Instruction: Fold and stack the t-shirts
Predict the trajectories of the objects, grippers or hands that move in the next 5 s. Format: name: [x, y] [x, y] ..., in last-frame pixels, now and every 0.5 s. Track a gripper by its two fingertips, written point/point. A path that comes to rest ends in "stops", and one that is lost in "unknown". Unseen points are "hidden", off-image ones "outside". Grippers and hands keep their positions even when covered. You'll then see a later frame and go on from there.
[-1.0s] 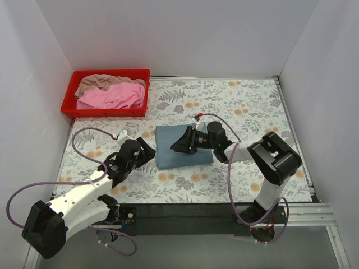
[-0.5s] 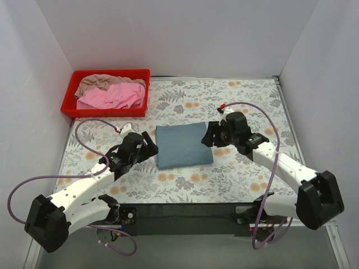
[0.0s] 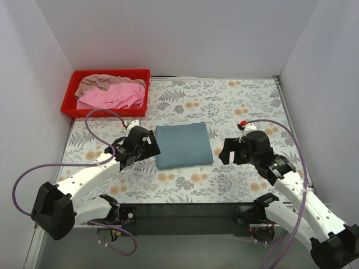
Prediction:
folded blue t-shirt: [184, 145] [184, 145] [184, 145] [197, 140] [208, 137] [217, 135] [217, 135] [220, 133] [241, 120] [252, 112] [256, 108]
robot's left gripper: [144, 155]/[159, 149] [150, 158]/[160, 155] [155, 158]/[161, 156] [170, 152]/[172, 152] [189, 146]/[199, 143] [133, 125]/[150, 117] [116, 142]/[135, 135] [117, 142]/[135, 136] [118, 142]/[136, 136] [119, 144]/[137, 139] [120, 144]/[137, 139]
robot's right gripper: [219, 156]/[236, 153] [216, 163]/[231, 161] [216, 168]/[230, 165] [217, 168]/[231, 165] [215, 165]/[229, 162] [201, 155]/[214, 150] [189, 148]/[199, 143] [198, 147]/[200, 145] [225, 131]/[225, 131] [237, 113]/[238, 113] [229, 109]/[242, 109]

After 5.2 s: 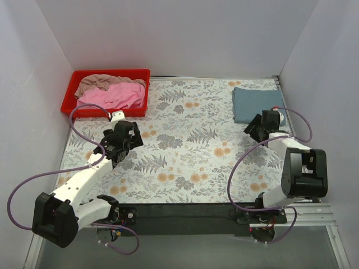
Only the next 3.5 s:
folded blue t-shirt: [259, 106] [259, 106] [258, 104] [257, 96] stops
robot's left gripper: [120, 143]/[137, 138] [120, 143]/[137, 138] [120, 144]/[138, 140] [121, 146]/[138, 141] [121, 145]/[138, 141] [120, 141]/[137, 135] [110, 144]/[127, 136] [113, 150]/[128, 141]
robot's right gripper: [246, 131]/[255, 138] [258, 126]/[261, 135] [260, 115]/[261, 121] [259, 106]/[260, 110] [256, 105]/[259, 113] [259, 113]/[268, 121] [257, 132]/[274, 135] [255, 145]/[275, 147]

